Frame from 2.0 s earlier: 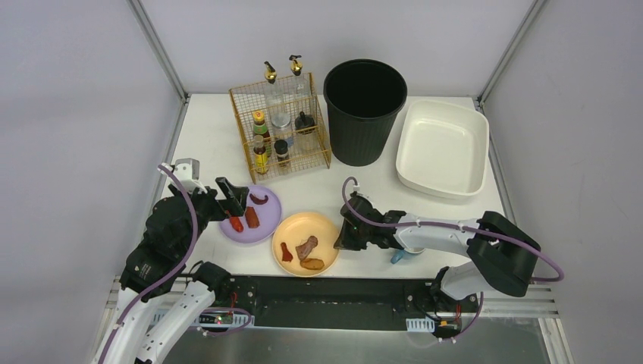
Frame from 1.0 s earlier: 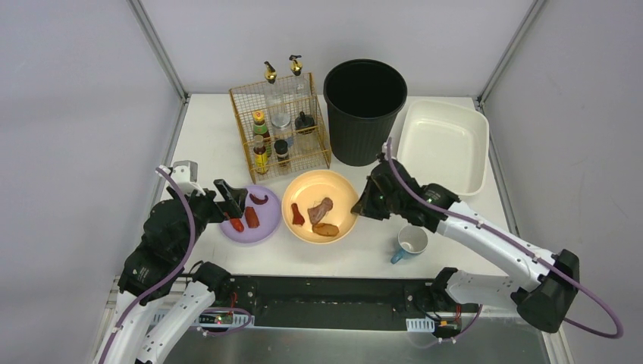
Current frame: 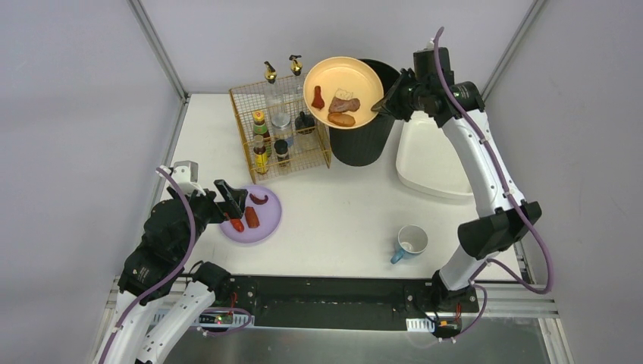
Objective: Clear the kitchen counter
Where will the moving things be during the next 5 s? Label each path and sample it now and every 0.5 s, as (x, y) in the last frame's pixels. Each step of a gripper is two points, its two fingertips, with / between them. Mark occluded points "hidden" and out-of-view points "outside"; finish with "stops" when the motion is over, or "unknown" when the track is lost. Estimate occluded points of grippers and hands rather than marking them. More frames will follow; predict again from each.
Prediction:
orange plate: (344, 92) (366, 70) (372, 69) (376, 71) (361, 67) (354, 66) (348, 51) (379, 49) (430, 54) (459, 68) (455, 95)
red toy drumstick: (318, 99) (341, 71) (348, 75) (353, 83) (345, 88) (352, 90) hidden hidden hidden hidden hidden
brown toy steak: (344, 105) (365, 82) (371, 82) (376, 85) (366, 84) (365, 86) hidden hidden hidden hidden hidden
golden toy chicken wing: (342, 119) (359, 93) (366, 93) (372, 97) (364, 96) (365, 97) hidden hidden hidden hidden hidden
robot's right gripper: (375, 109)/(375, 109) (393, 87)/(394, 87) (403, 83)/(403, 83) (404, 83)/(404, 83) (394, 69)/(394, 69) (390, 64)/(390, 64) (374, 58)/(374, 58) (374, 49)/(374, 49) (436, 52)/(436, 52) (496, 100)/(496, 100) (474, 149)/(474, 149)

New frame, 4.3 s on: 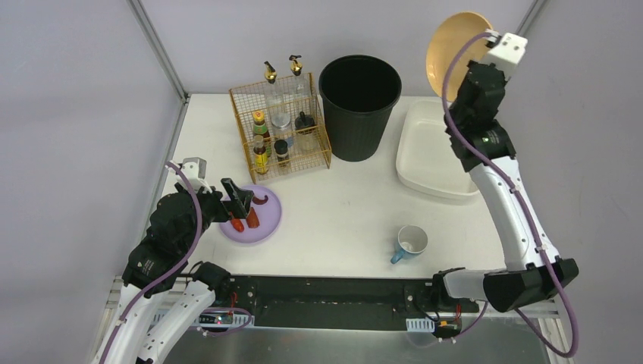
orange plate: (461, 57) (457, 84) (452, 112) (447, 137) stops
robot's right gripper: (491, 75)/(491, 75) (486, 133)/(486, 133) (465, 150)/(465, 150) (455, 159)/(455, 159) (451, 150)/(453, 161) (449, 140)/(456, 156) (397, 134)/(412, 145) (314, 191)/(332, 194) (280, 217)/(297, 220) (272, 219)/(286, 224) (274, 221)/(277, 222)

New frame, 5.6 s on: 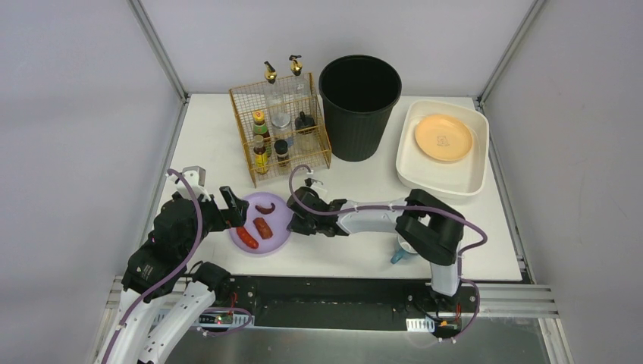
purple plate: (261, 223) (286, 219) (311, 191) (333, 126) (347, 71) (355, 71) (363, 72) (357, 79) (345, 74) (339, 55) (357, 54)
red toy sausage: (247, 237) (271, 235) (295, 207) (314, 140) (327, 83) (335, 83) (343, 85) (341, 101) (341, 101) hidden hidden
reddish-brown toy rib: (262, 228) (287, 225) (313, 197) (334, 134) (348, 82) (355, 82) (362, 83) (353, 101) (352, 99) hidden hidden
dark curved toy shrimp: (265, 209) (288, 204) (314, 176) (340, 114) (358, 66) (366, 68) (374, 70) (362, 92) (357, 90) hidden hidden
robot's right gripper: (289, 227)/(289, 227) (316, 229)/(316, 229) (346, 205)/(346, 205) (366, 138)/(366, 138) (376, 91)/(376, 91) (393, 94)/(393, 94) (390, 90)/(390, 90) (386, 91)/(386, 92) (381, 79)/(381, 79) (369, 56)/(369, 56) (365, 52)/(365, 52)

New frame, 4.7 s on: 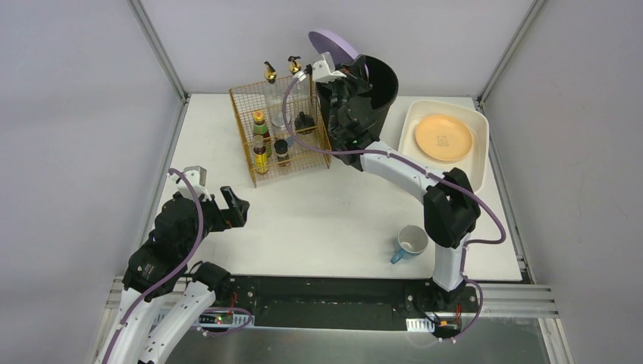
purple plate: (336, 48) (376, 59) (416, 70) (457, 84) (453, 110) (447, 131) (443, 136) stops
robot's right gripper: (362, 54)/(362, 54) (374, 53)/(374, 53) (456, 59)/(456, 59) (483, 105)/(483, 105) (471, 146)/(471, 146) (459, 154)/(459, 154) (453, 156)/(453, 157) (451, 145)/(454, 159) (447, 134)/(453, 151) (421, 170)/(433, 185) (419, 214)/(432, 227)

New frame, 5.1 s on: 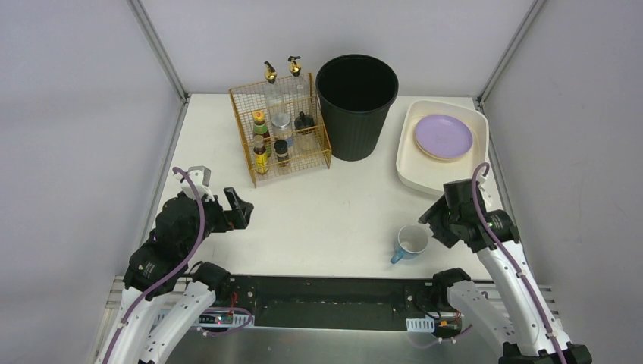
blue mug: (410, 243) (410, 243) (409, 238) (408, 216) (426, 188) (441, 168) stops
robot's right gripper: (422, 221)/(435, 233) (421, 237)/(433, 247) (421, 246)/(423, 248) (422, 226)/(422, 227) (436, 188)/(437, 189) (458, 178)/(458, 179) (460, 177)/(460, 177) (456, 175)/(460, 179) (456, 164)/(465, 176) (449, 145)/(464, 161) (389, 152)/(419, 165)

